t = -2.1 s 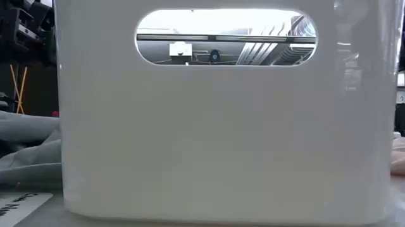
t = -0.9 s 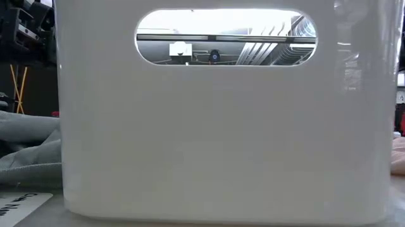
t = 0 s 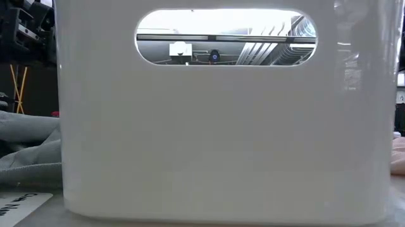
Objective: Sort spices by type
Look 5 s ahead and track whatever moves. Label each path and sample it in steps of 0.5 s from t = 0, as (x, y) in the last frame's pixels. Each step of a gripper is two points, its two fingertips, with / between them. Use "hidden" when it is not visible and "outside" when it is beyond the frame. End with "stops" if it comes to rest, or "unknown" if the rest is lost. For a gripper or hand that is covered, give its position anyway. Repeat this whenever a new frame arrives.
right gripper: outside outside outside outside (275, 108)/(287, 111) (272, 119)/(283, 119) (272, 128)/(285, 128) (266, 131)/(287, 131) (257, 118)/(279, 118) (219, 112)/(241, 113) (203, 117)/(225, 118)

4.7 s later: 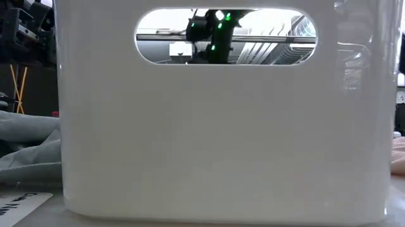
right gripper: (204, 110)/(227, 112) (203, 121)/(225, 122) (209, 118)/(228, 119) (219, 107)/(236, 107) (245, 91)/(259, 91) outside outside outside outside outside outside

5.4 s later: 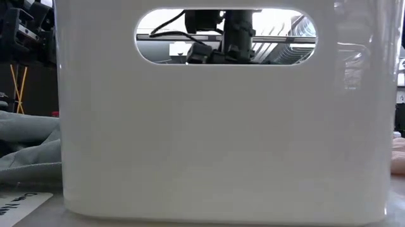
right gripper: (228, 120)/(247, 120) (228, 132)/(247, 132) (223, 139)/(252, 139) (216, 117)/(253, 117) (258, 82)/(289, 82) (300, 48)/(324, 47) outside outside outside outside outside

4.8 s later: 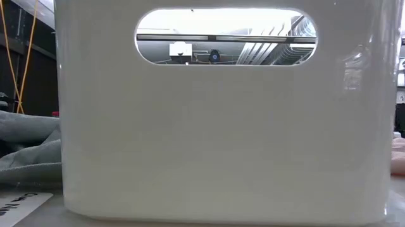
left gripper: outside outside outside outside outside outside outside outside outside (173, 104)/(182, 102) (177, 119)/(186, 117)

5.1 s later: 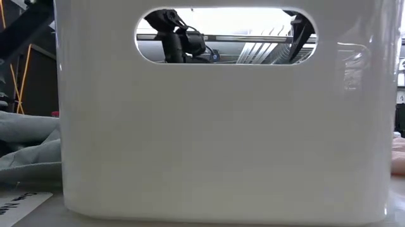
red-capped spice jar: (58, 129) (58, 129) (58, 129) (58, 129) (58, 129) (58, 129) (58, 129) hidden hidden hidden (205, 62)
left gripper: (178, 123)/(187, 121) (180, 130)/(190, 128) (180, 126)/(194, 124) (170, 113)/(185, 111) (141, 117)/(159, 114) (112, 121)/(133, 118) (94, 122)/(116, 119) (93, 120)/(112, 117) (92, 118)/(109, 114) (127, 98)/(142, 89) (186, 66)/(201, 49)
right gripper: (289, 62)/(313, 71) (289, 64)/(312, 72) (288, 64)/(312, 72) (286, 64)/(309, 72) (279, 61)/(297, 70) (272, 59)/(286, 69) (268, 57)/(280, 67) (268, 57)/(280, 67) (268, 57)/(280, 67) (269, 55)/(280, 66) (272, 50)/(280, 64)

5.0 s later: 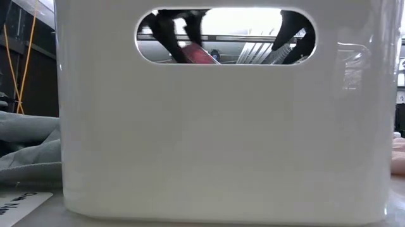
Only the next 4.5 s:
left gripper: (186, 66)/(201, 49) (190, 111)/(211, 98) (197, 120)/(218, 107) (197, 120)/(218, 107) (192, 121)/(224, 106) (185, 101)/(212, 89) (178, 75)/(196, 67) (179, 61)/(177, 49) (158, 98)/(168, 88) (171, 118)/(185, 109)
right gripper: (272, 50)/(280, 64) (272, 36)/(282, 53) (263, 24)/(272, 44) (262, 23)/(270, 43) (262, 22)/(270, 42) (263, 21)/(270, 42) (263, 20)/(270, 41) (263, 20)/(270, 41) (265, 23)/(273, 44) (264, 24)/(273, 44)

